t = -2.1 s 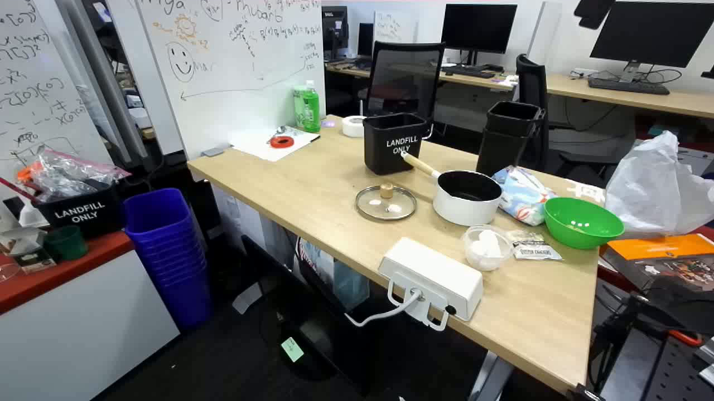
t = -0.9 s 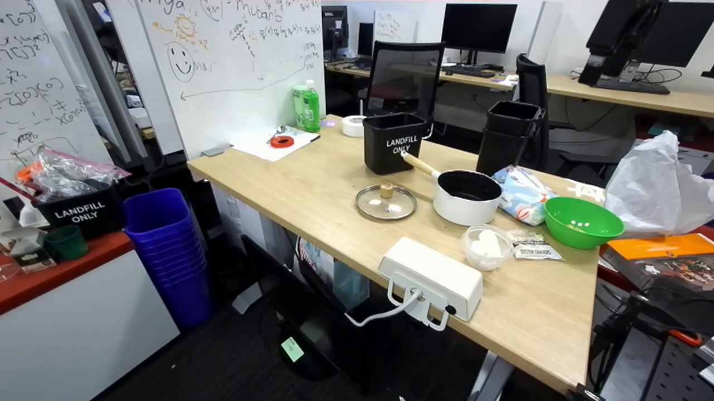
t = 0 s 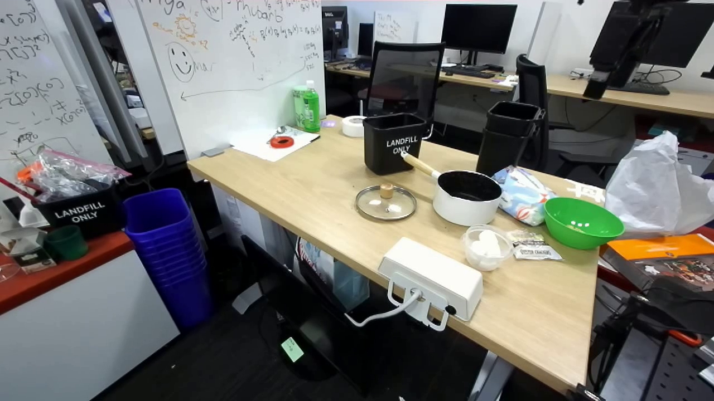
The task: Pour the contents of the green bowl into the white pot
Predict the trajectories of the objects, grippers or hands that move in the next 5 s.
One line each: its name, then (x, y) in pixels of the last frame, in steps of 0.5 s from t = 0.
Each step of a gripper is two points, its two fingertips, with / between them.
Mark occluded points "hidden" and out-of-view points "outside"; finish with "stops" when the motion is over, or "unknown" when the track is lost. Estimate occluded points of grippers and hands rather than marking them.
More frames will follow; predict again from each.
gripper: (613, 85)/(592, 96) (643, 141)/(621, 167) (645, 143)/(622, 169) (645, 184)/(619, 210) (635, 190)/(609, 220) (633, 190)/(607, 220) (628, 206)/(606, 237) (604, 211)/(586, 243) (602, 214)/(583, 245) (586, 225)/(565, 255) (576, 229)/(559, 252)

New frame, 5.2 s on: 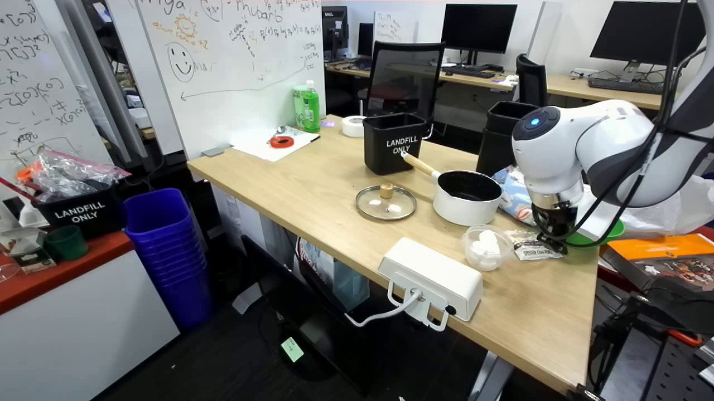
green bowl: (583, 223) (588, 221) (593, 220) (593, 216) (573, 207) (553, 198) (538, 192) (491, 161) (456, 161) (450, 160) (449, 157)
gripper: (575, 234)/(562, 252) (570, 244)/(568, 247) (575, 245)/(573, 247) (572, 235)/(572, 237) (542, 213)/(541, 215) (533, 210)/(533, 212) (531, 210)/(531, 212) (481, 176)/(481, 178) (445, 173)/(445, 174) stops

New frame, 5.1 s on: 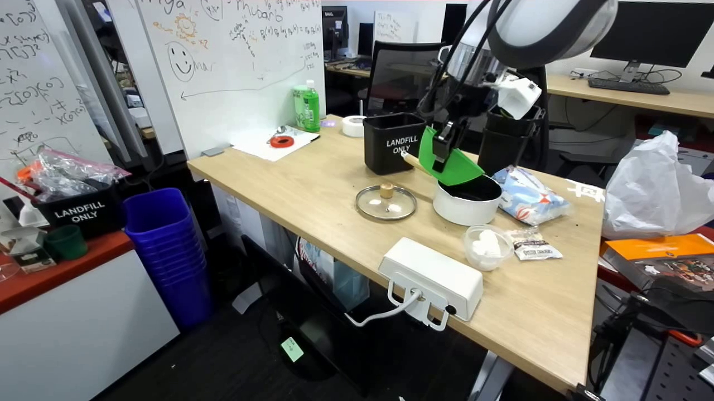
green bowl: (448, 157) (450, 151) (449, 160) (445, 161) (442, 160) (440, 155) (442, 153) stops
gripper: (438, 169)/(438, 170) (437, 154)/(436, 155) (436, 165)/(434, 165) (426, 160)/(425, 160) (426, 160)/(425, 160) (424, 151)/(423, 151) (427, 145)/(426, 144) (427, 144)/(426, 143) stops

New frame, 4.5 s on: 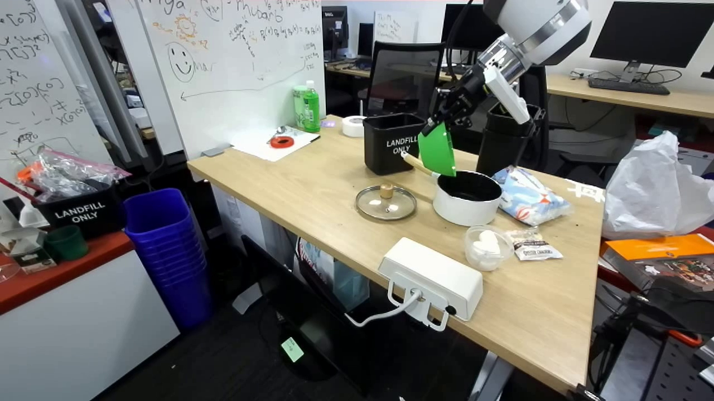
green bowl: (437, 149) (441, 148) (445, 148) (448, 145) (447, 141) (445, 139) (448, 139) (450, 139) (453, 139) (457, 139) (460, 139)
small white crackers: hidden hidden hidden hidden hidden hidden hidden (455, 178) (458, 182) (461, 186) (464, 190)
gripper: (427, 137)/(425, 136) (427, 140)/(426, 139) (435, 139)/(434, 137) (441, 126)/(440, 125) (438, 127)/(437, 125) (438, 122)/(438, 120) (442, 119)/(441, 117) (444, 121)/(444, 119) (445, 122)/(444, 120) (446, 122)/(445, 120) (455, 120)/(454, 118)

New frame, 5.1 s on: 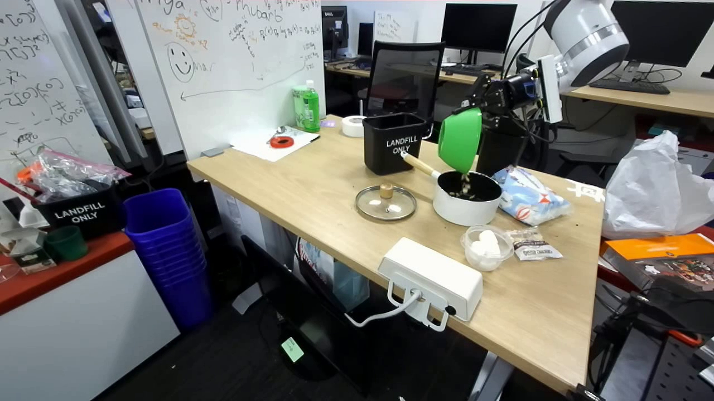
green bowl: (461, 139) (461, 136) (462, 135) (467, 136) (483, 137) (515, 143) (523, 160) (538, 181) (564, 186) (584, 195) (600, 215)
gripper: (455, 120)/(455, 118) (454, 114)/(454, 112) (459, 109)/(459, 107) (462, 111)/(461, 109) (472, 114)/(471, 112) (505, 126)/(504, 124) (506, 145)/(505, 144) (517, 172)/(515, 171) (539, 179)/(537, 179) (554, 186)/(551, 186) (564, 214)/(562, 214)

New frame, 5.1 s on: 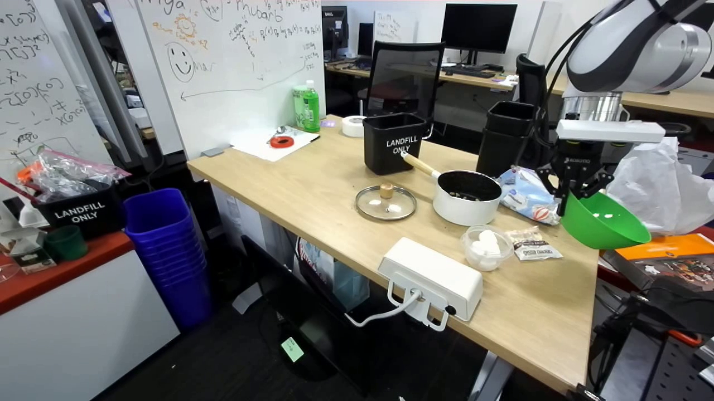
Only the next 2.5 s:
green bowl: (604, 221) (610, 227) (588, 228) (582, 228) (583, 233) (583, 238)
gripper: (564, 215)/(562, 215) (570, 223)/(568, 223) (548, 223)/(546, 223) (547, 226)/(544, 226) (556, 237)/(550, 237) (548, 225)/(519, 224)

